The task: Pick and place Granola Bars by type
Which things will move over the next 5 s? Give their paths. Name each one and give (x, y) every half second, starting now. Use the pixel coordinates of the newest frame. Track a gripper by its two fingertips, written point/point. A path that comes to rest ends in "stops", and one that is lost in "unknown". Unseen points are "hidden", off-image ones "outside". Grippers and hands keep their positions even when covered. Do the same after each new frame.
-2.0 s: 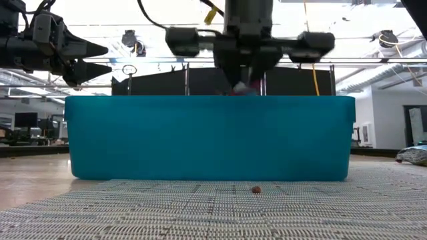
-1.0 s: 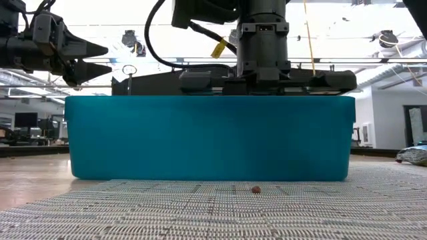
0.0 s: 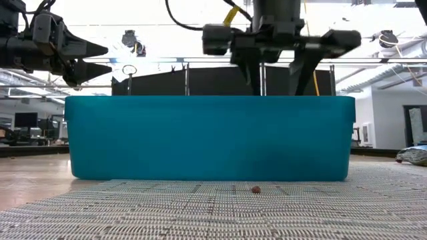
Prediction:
multicolored foil-wrapped granola bar: (416, 155) (416, 155) (416, 155) (416, 155) (416, 155) (416, 155) (420, 155) (419, 156) (418, 155) (413, 142) (397, 107)
robot's right gripper: (283, 16)/(318, 12) outside outside outside (409, 18)/outside outside outside outside outside outside outside

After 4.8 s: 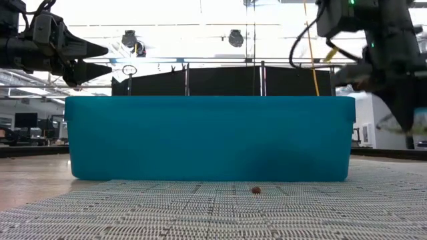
multicolored foil-wrapped granola bar: (407, 123) (382, 84) (357, 45) (328, 15) (285, 26) (242, 37) hidden hidden hidden hidden hidden
robot's right gripper: outside outside outside outside outside outside outside (227, 37)/(227, 37) (240, 65)/(244, 65) (232, 67)/(253, 66) (215, 57)/(256, 59)

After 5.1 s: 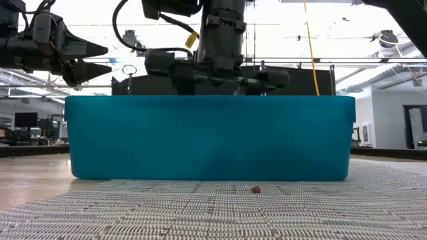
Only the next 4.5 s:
robot's right gripper: (213, 52)/(255, 55) outside/(231, 5) outside outside outside outside outside/(336, 3) outside/(335, 9) outside/(337, 22) (342, 1)/(337, 21)

